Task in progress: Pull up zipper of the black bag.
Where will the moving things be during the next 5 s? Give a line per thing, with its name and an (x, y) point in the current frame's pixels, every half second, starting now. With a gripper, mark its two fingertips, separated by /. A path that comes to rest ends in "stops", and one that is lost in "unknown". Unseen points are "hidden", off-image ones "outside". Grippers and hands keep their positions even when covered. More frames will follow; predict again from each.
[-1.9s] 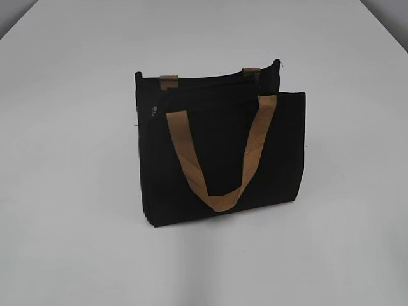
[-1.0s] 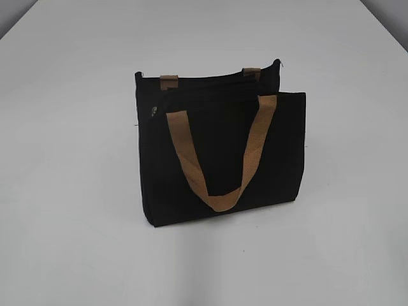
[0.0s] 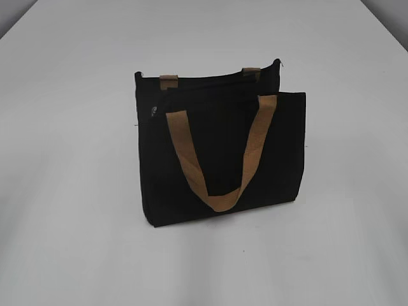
black tote bag with tan handles: (218, 145) (218, 145) (218, 145) (219, 145) (220, 146) (220, 145) (220, 145) (219, 146) (218, 146) (215, 146) (209, 148)
metal zipper pull with ring: (154, 112) (154, 112) (154, 112) (154, 112) (155, 112) (151, 109) (150, 106) (149, 103) (148, 99) (151, 89) (147, 90)
robot's left gripper: outside (0, 54)/(18, 50) (102, 133)/(117, 135) (126, 159)/(148, 169) (142, 145)/(163, 154) (144, 143)/(145, 143) (119, 138)/(119, 138) (99, 84)/(99, 84) (101, 71)/(101, 71) (104, 54)/(104, 54) (103, 50)/(103, 50)
robot's right gripper: outside (386, 142)/outside (323, 78)/(353, 64) (304, 67)/(333, 55) (304, 68)/(333, 55) (304, 68)/(333, 55) (220, 66)/(239, 42) (160, 78)/(174, 59) (156, 104)/(169, 89) (152, 106)/(164, 92) (150, 100)/(157, 90)

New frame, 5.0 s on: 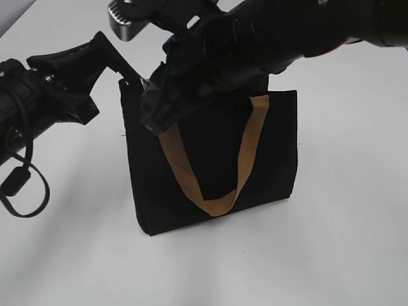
metal zipper pull with ring: (147, 90) (145, 92) (144, 94) (148, 99) (147, 97) (147, 97) (154, 100) (166, 103) (200, 100) (193, 101) (186, 99)
robot's left gripper: (103, 50)/(103, 50) (104, 51)/(104, 51) (95, 60)/(95, 60) (94, 56)/(95, 56) (98, 56)/(98, 56) (97, 51)/(98, 51) (95, 64)/(95, 64) (89, 132)/(89, 133) (80, 136)/(80, 136) (80, 134)/(80, 134) (70, 89)/(70, 89)
robot's right gripper: (150, 100)/(157, 90) (156, 103)/(156, 103) (163, 111)/(163, 111) (163, 118)/(166, 113) (158, 113)/(164, 103) (154, 105)/(159, 99) (163, 106)/(164, 106) (172, 112)/(172, 112) (220, 82)/(220, 82) (255, 75)/(255, 75) (188, 90)/(195, 82)

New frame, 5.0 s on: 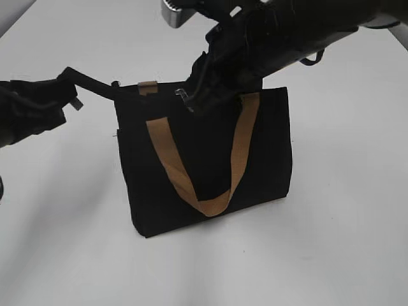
metal zipper pull with ring: (186, 99) (175, 102) (168, 104) (175, 98) (178, 99) (208, 93) (257, 83) (240, 91) stops
robot's left gripper: (70, 89)/(70, 89) (66, 73)/(66, 73) (66, 73)/(66, 73) (66, 73)/(66, 73) (66, 73)/(66, 73) (67, 77)/(68, 77) (72, 96)/(73, 96) (49, 163)/(67, 166) outside outside outside
robot's right gripper: (188, 90)/(195, 82) (180, 90)/(191, 79) (160, 99)/(171, 86) (176, 107)/(186, 94) (186, 114)/(186, 114) (225, 97)/(225, 97) (280, 85)/(280, 85) (316, 115)/(338, 104) outside outside outside

